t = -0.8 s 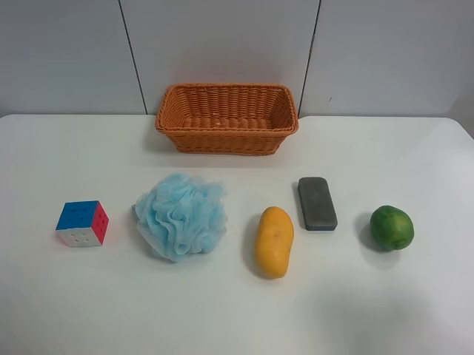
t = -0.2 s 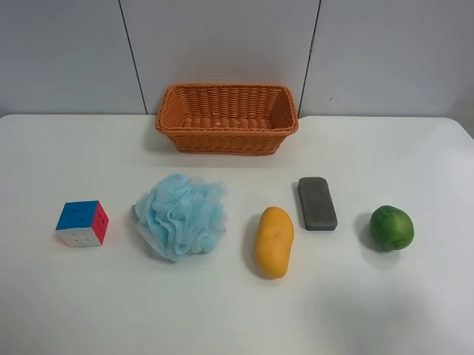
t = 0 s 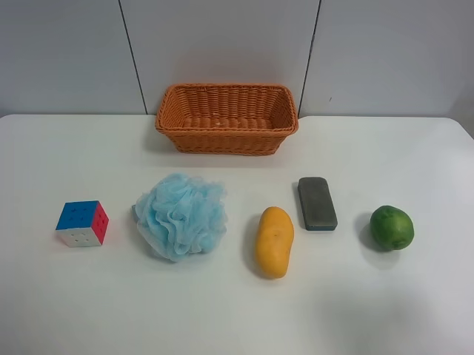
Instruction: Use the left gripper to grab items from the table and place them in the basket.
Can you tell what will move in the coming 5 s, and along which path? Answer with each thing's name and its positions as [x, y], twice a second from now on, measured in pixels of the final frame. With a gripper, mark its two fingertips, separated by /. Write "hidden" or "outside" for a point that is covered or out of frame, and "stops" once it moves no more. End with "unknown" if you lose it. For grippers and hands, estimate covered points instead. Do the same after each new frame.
light blue bath loofah: [181, 217] [181, 217] [181, 217] [181, 217] [181, 217] [181, 217] [181, 217] [178, 218] [173, 221] [169, 224] [167, 220]
black robot gripper: outside outside outside [0, 160]/[21, 157] [34, 177]/[94, 173] [78, 183]/[159, 180] [119, 184]/[194, 187] [133, 197]/[202, 205] [132, 208]/[201, 216] [137, 214]/[193, 221] [144, 208]/[186, 213]

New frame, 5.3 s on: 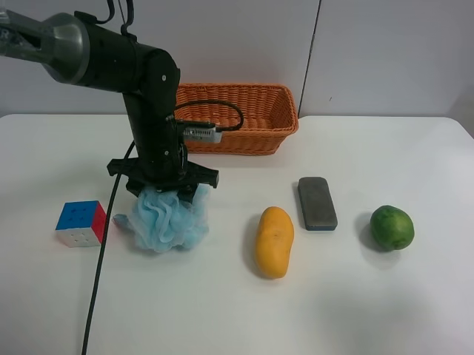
light blue bath loofah: [167, 214] [184, 170] [199, 119] [212, 80] [233, 86] [237, 106] [236, 111] stops
black robot gripper: [145, 200]/[187, 205] [158, 148]/[198, 153] [169, 97]/[209, 100] [184, 62]/[219, 63] [210, 72]/[236, 72] [219, 94]/[242, 95] [204, 98]/[246, 97] [174, 82]/[229, 82] [128, 74]/[193, 77] [46, 111]/[124, 113] [0, 142]/[68, 144]

